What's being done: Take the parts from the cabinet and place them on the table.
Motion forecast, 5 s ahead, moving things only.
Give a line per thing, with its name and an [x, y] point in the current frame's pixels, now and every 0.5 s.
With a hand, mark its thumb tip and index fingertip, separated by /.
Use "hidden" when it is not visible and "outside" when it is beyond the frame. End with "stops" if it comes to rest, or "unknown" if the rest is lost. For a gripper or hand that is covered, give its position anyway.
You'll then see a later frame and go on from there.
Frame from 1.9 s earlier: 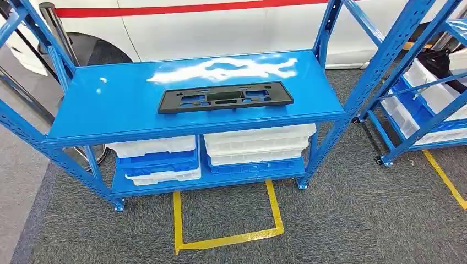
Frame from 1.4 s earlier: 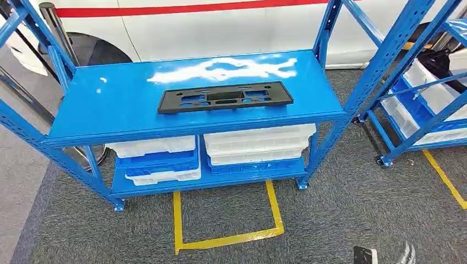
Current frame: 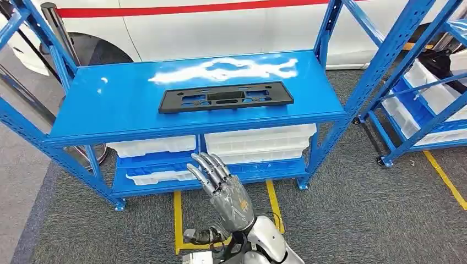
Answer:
black plastic license plate bracket: [225, 97] [225, 97] [226, 99] [226, 105] [226, 111] [219, 118] [225, 128] [221, 138] [225, 150] [228, 162] [223, 172]
right robot hand: [185, 236]/[188, 165] [186, 235]/[192, 168] [193, 227]/[203, 171] [203, 219]/[213, 171] [207, 218]/[215, 172] [212, 218]/[220, 172] [216, 217]/[228, 172] [223, 213]/[235, 170] [223, 211]/[235, 168] [225, 210]/[236, 168] [227, 209]/[239, 167]

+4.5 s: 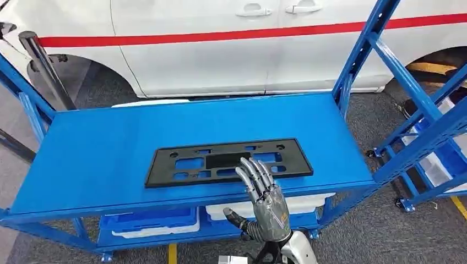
black plastic license plate bracket: [228, 162] [223, 172] [231, 172] stops
right robot hand: [225, 210]/[236, 168] [227, 209]/[239, 167] [231, 209]/[242, 166] [236, 203]/[238, 163] [217, 187]/[200, 151] [205, 196]/[182, 156] [201, 210]/[177, 166] [209, 211]/[182, 169] [219, 206]/[193, 164] [226, 205]/[200, 167] [232, 202]/[206, 165]

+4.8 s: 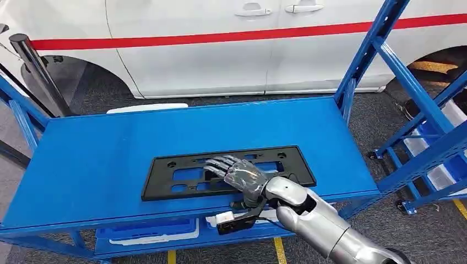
black plastic license plate bracket: [228, 172] [229, 170] [229, 167] [229, 165] [231, 165] [234, 164] [223, 179] [224, 185] [227, 183] [229, 180] [229, 177]
right robot hand: [231, 205]/[204, 168] [235, 197]/[210, 161] [240, 190]/[215, 154] [246, 182]/[222, 148] [250, 179]/[239, 160] [256, 183]/[244, 168] [264, 204]/[250, 189] [271, 212]/[257, 196] [273, 212]/[259, 197] [274, 214]/[261, 199] [276, 217]/[266, 200]

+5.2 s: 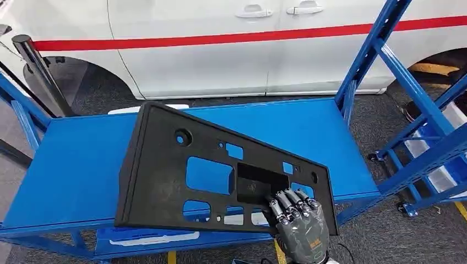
black plastic license plate bracket: [229, 176] [231, 174] [234, 170] [235, 170] [234, 173] [234, 173] [233, 175] [235, 171] [239, 166] [256, 161] [277, 157]
right robot hand: [277, 220]/[269, 200] [278, 218]/[272, 198] [280, 217]/[274, 196] [280, 217]/[275, 196] [280, 219]/[274, 198] [280, 219]/[275, 198] [280, 219]/[274, 198] [282, 220]/[279, 199] [286, 221]/[284, 200] [297, 223]/[299, 202] [309, 226]/[316, 205]

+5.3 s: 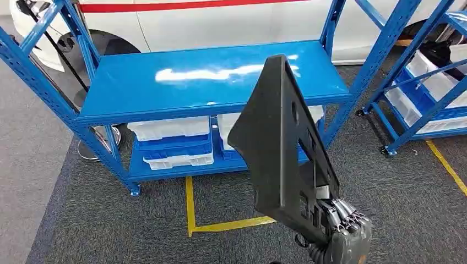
black plastic license plate bracket: [289, 154] [299, 152] [309, 153] [336, 155] [363, 157] [381, 158] [386, 151] [402, 149] [409, 149] [412, 149] [417, 149]
right robot hand: [316, 228]/[326, 207] [318, 232]/[329, 208] [323, 233]/[336, 209] [325, 228]/[345, 215] [328, 224]/[354, 221] [331, 220]/[361, 224] [335, 221]/[367, 222] [341, 219]/[375, 221] [345, 217]/[378, 222] [346, 216]/[380, 223] [353, 218]/[387, 224]

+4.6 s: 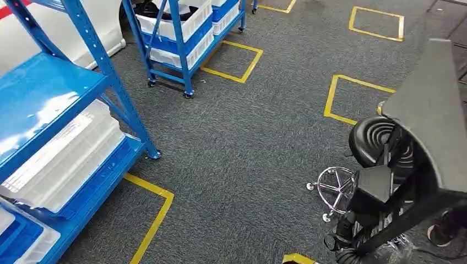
black plastic license plate bracket: [412, 149] [418, 149] [420, 150] [422, 150] [422, 150] [422, 151] [423, 154] [428, 159] [427, 162] [423, 165] [419, 164]
right robot hand: [347, 216]/[381, 223] [354, 218]/[388, 224] [359, 217]/[392, 225] [361, 217]/[393, 226] [361, 217]/[394, 227] [361, 217]/[395, 228] [361, 218]/[396, 230] [363, 220]/[398, 235] [363, 222]/[398, 237] stops
human hand: outside outside outside outside [379, 71]/[386, 75] [337, 59]/[343, 62] [296, 51]/[301, 53] [253, 45]/[258, 47] [215, 45]/[219, 47] [179, 48]/[184, 51] [150, 54]/[155, 56]

